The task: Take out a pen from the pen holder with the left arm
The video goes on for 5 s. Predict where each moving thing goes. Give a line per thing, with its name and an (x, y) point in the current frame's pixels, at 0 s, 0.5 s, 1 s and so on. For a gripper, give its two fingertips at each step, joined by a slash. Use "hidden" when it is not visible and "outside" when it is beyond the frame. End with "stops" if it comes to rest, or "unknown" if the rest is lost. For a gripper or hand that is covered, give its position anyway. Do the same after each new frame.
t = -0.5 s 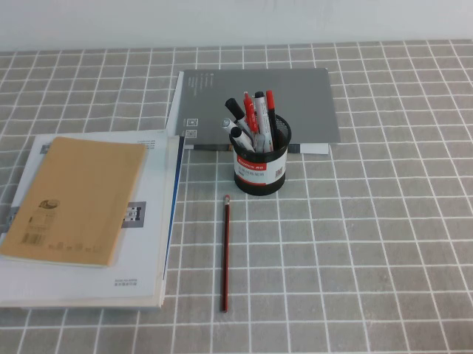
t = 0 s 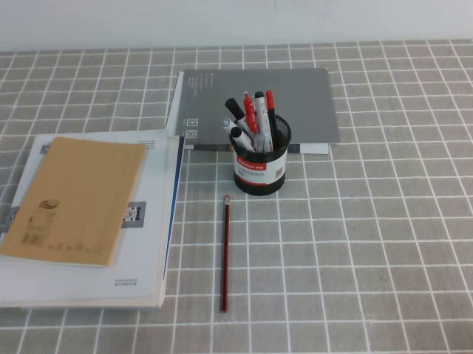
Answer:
black robot gripper: outside outside outside outside outside (86, 140)/(113, 152) (178, 126)/(224, 143) (193, 125)/(236, 138) (201, 136)/(242, 148) (218, 130)/(251, 139) (234, 127)/(257, 134)

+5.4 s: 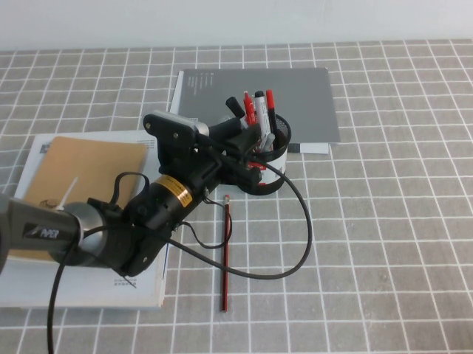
white marker with black cap: (251, 153) (251, 144) (232, 122) (181, 179) (187, 243) (197, 243) (212, 242) stops
black robot gripper: (239, 122)/(258, 129) (239, 109)/(249, 115) (219, 74)/(233, 81) (170, 133)/(182, 137) (181, 192)/(192, 196) (195, 192)/(208, 194) (190, 164)/(207, 165) (173, 137)/(186, 141) (136, 143)/(145, 148) (106, 184)/(116, 190) (59, 267)/(69, 273)

